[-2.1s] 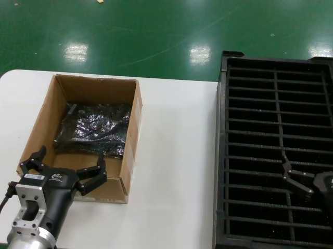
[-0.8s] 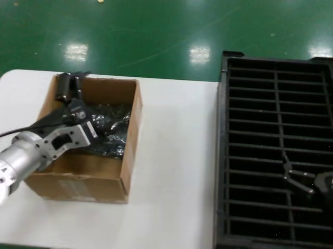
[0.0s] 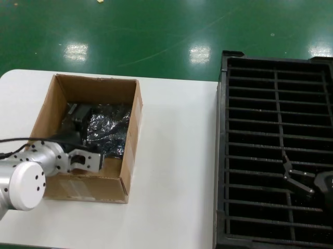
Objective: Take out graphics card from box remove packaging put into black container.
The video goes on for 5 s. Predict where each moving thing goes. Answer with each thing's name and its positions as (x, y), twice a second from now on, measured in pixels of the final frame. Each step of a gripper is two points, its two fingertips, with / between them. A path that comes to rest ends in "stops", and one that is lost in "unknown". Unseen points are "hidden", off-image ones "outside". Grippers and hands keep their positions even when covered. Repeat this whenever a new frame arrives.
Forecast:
translucent antistatic bag: (94, 129) (94, 129) (95, 128) (96, 126) (95, 120) (107, 98) (129, 105) (144, 128) stops
graphics card: (92, 127) (92, 127) (92, 127) (92, 125) (91, 120) (98, 101) (117, 107) (134, 129) stops
robot's left gripper: (97, 112)/(94, 151) (94, 115)/(93, 144) (95, 122)/(95, 134) (92, 122)/(92, 127) (89, 106)/(89, 109) (85, 74)/(85, 77) (118, 94)/(118, 97) (138, 115)/(138, 118) stops
robot's right gripper: (288, 157)/outside (288, 157)/outside (288, 157)/outside (288, 157)/outside (288, 157)/outside (288, 157)/outside (288, 157)/outside (288, 157)/outside (278, 142)/outside (210, 133)/(258, 107) (203, 138)/(233, 116)

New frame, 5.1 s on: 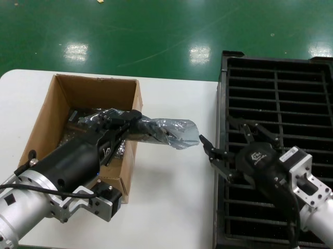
translucent antistatic bag: (142, 128) (142, 128) (142, 128) (141, 128) (140, 128) (139, 129) (139, 128) (137, 127) (134, 123) (133, 122) (134, 120)
graphics card: (133, 129) (133, 129) (133, 129) (133, 129) (132, 129) (131, 129) (130, 127) (127, 125) (124, 121) (138, 123) (174, 124)
robot's right gripper: (205, 139)/(233, 119) (195, 145)/(207, 133) (187, 143)/(190, 140) (180, 135)/(182, 133) (171, 141)/(172, 138) (167, 142)/(168, 139) (168, 138)/(173, 128) (157, 136)/(163, 125) (158, 127)/(161, 121) (171, 129)/(175, 123) (195, 134)/(198, 127)

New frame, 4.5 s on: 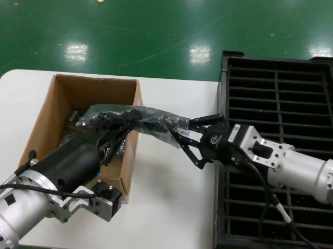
translucent antistatic bag: (133, 122) (134, 120) (134, 117) (135, 113) (136, 109) stops
graphics card: (138, 123) (174, 124) (209, 126) (237, 131) (261, 140) (267, 163) (273, 186) (269, 191) (270, 197) (280, 199) (276, 199)
robot's right gripper: (171, 129)/(175, 123) (195, 134)/(198, 127) (251, 132)/(255, 125) (294, 143)/(298, 136) (292, 148)/(295, 140) (301, 185)/(302, 177) (306, 184)/(306, 176) (300, 187)/(300, 179) (306, 193)/(307, 186) (313, 195)/(314, 188) (312, 196)/(313, 190)

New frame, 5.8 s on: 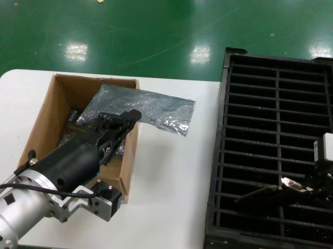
graphics card: (271, 199) (268, 199) (266, 199) (264, 199) (263, 200) (263, 200) (263, 200) (263, 200) (263, 200) (263, 200) (260, 201)
robot's right gripper: (303, 193)/(303, 186) (302, 193)/(301, 186) (288, 194)/(287, 185) (285, 196)/(283, 181) (278, 203)/(274, 174) (268, 197)/(266, 177) (267, 196)/(266, 189) (278, 203)/(277, 198) (289, 222)/(285, 205) (284, 218)/(280, 187) (286, 209)/(284, 183)

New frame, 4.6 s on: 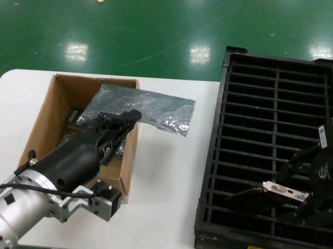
translucent antistatic bag: (136, 109) (136, 109) (136, 109) (136, 109) (142, 108) (156, 123) (172, 149) (173, 166) (171, 176) stops
graphics card: (263, 200) (259, 202) (254, 205) stops
robot's left gripper: (138, 115)/(138, 118) (138, 115)/(138, 118) (138, 115)/(138, 118) (138, 115)/(138, 118) (139, 115)/(138, 118) (157, 100)/(159, 103) (164, 142)/(166, 144) (167, 142)/(172, 145) (142, 61)/(159, 75) (106, 17)/(140, 57) (103, 39)/(150, 82)
robot's right gripper: (283, 215)/(280, 183) (285, 209)/(284, 185) (284, 206)/(283, 195) (289, 192)/(289, 188) outside outside outside outside outside (323, 179)/outside (276, 171)/(299, 118)

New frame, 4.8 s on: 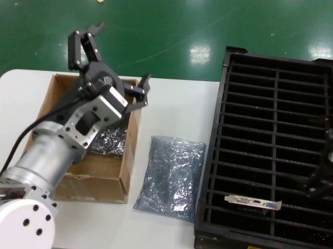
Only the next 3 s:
robot's left gripper: (105, 29)/(147, 74) (97, 54)/(149, 94) (84, 81)/(140, 111) (66, 113)/(123, 131) (48, 147)/(104, 154) (47, 150)/(102, 155) (47, 150)/(102, 155)
robot's right gripper: (293, 175)/(311, 121) (258, 164)/(288, 114) (248, 150)/(290, 110) (260, 144)/(313, 119) (285, 155)/outside (287, 157)/outside (287, 157)/outside

